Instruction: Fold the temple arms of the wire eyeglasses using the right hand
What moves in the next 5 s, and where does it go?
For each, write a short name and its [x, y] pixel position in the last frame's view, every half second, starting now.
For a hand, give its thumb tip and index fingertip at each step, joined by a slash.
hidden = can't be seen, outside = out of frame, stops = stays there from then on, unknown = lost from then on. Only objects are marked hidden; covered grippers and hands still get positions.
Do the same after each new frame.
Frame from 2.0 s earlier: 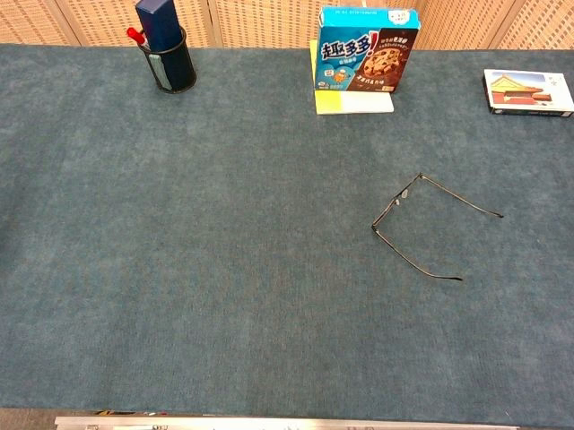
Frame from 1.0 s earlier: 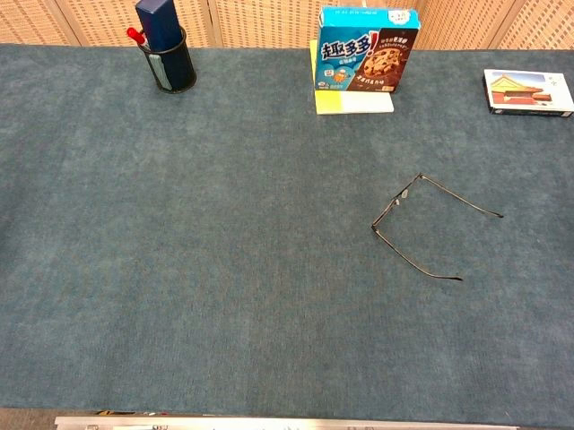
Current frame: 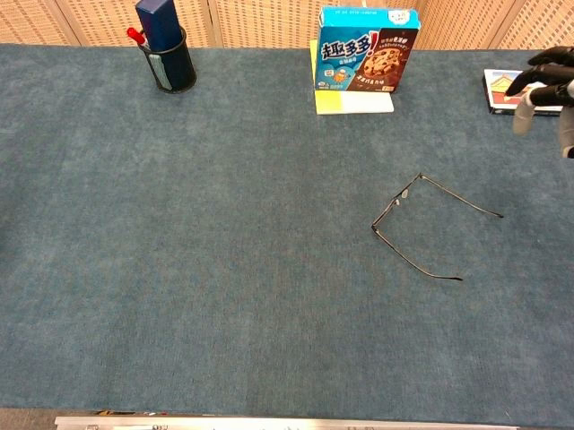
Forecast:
wire eyeglasses: [427, 221] [427, 221] [427, 221] [427, 221] [427, 221] [425, 218] [413, 197] [386, 169] [382, 166] [391, 176] [388, 172]
right robot hand: [565, 124]/[520, 132] [504, 162]/[472, 171] [476, 192]/[449, 198] [447, 204]/[427, 211] [426, 208]/[408, 213] [410, 205]/[390, 213] [396, 199]/[372, 214] [386, 185]/[368, 189] [386, 180]/[367, 183] [378, 188]/[356, 193] [377, 190]/[353, 193]

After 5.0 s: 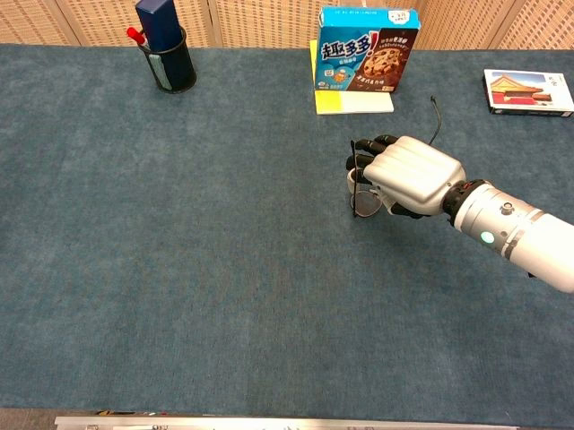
right robot hand: [377, 190]/[353, 193] [400, 168]/[372, 169] [413, 142]/[376, 137] [375, 136]/[340, 115] [338, 140]/[307, 107] [335, 142]/[306, 110] [345, 143]/[318, 113] [358, 148]/[332, 119] [369, 152]/[345, 124] [376, 154]/[352, 128] [379, 156]/[356, 131]

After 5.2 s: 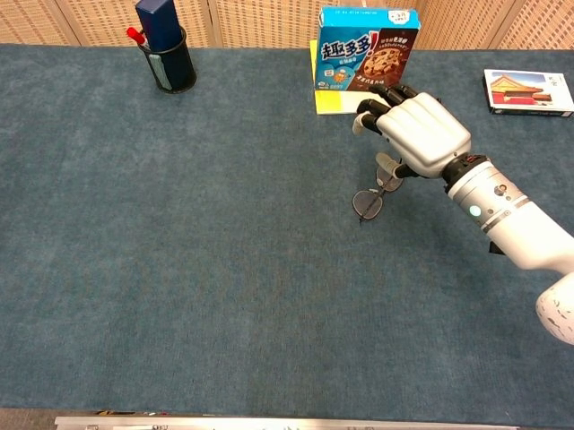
right robot hand: [379, 157]/[357, 133] [379, 162]/[356, 138] [382, 167]/[361, 143] [381, 166]/[360, 142] [381, 165]/[360, 140] [384, 151]/[361, 123] [395, 88]/[371, 51] [435, 53]/[414, 14] [443, 61]/[424, 24] [437, 75]/[420, 41] [430, 93]/[413, 52]

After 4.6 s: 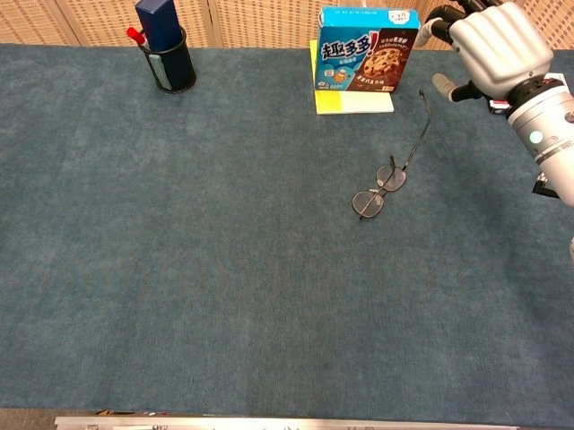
wire eyeglasses: [388, 173] [388, 173] [387, 175] [384, 179] [381, 185] [380, 187] stops
right robot hand: [436, 78]/[419, 45] [429, 97]/[412, 54] [425, 113]/[407, 60] [413, 126]/[394, 74] [404, 142]/[384, 90] [399, 158]/[377, 109] [395, 172]/[371, 126] [393, 171]/[369, 125] [389, 169]/[366, 122] [382, 180]/[360, 136] [386, 176]/[364, 130]

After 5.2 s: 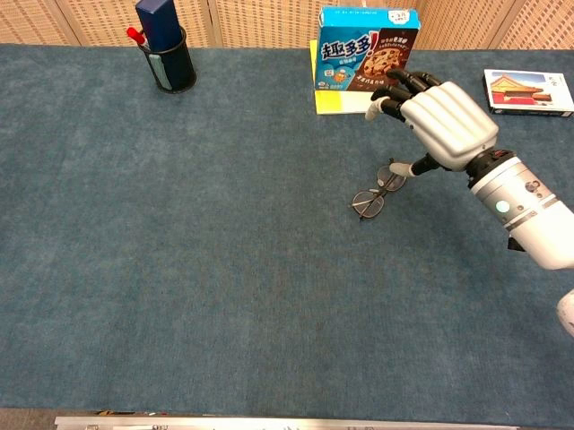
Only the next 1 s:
right robot hand: [392, 168]/[369, 118] [496, 120]/[480, 52] outside

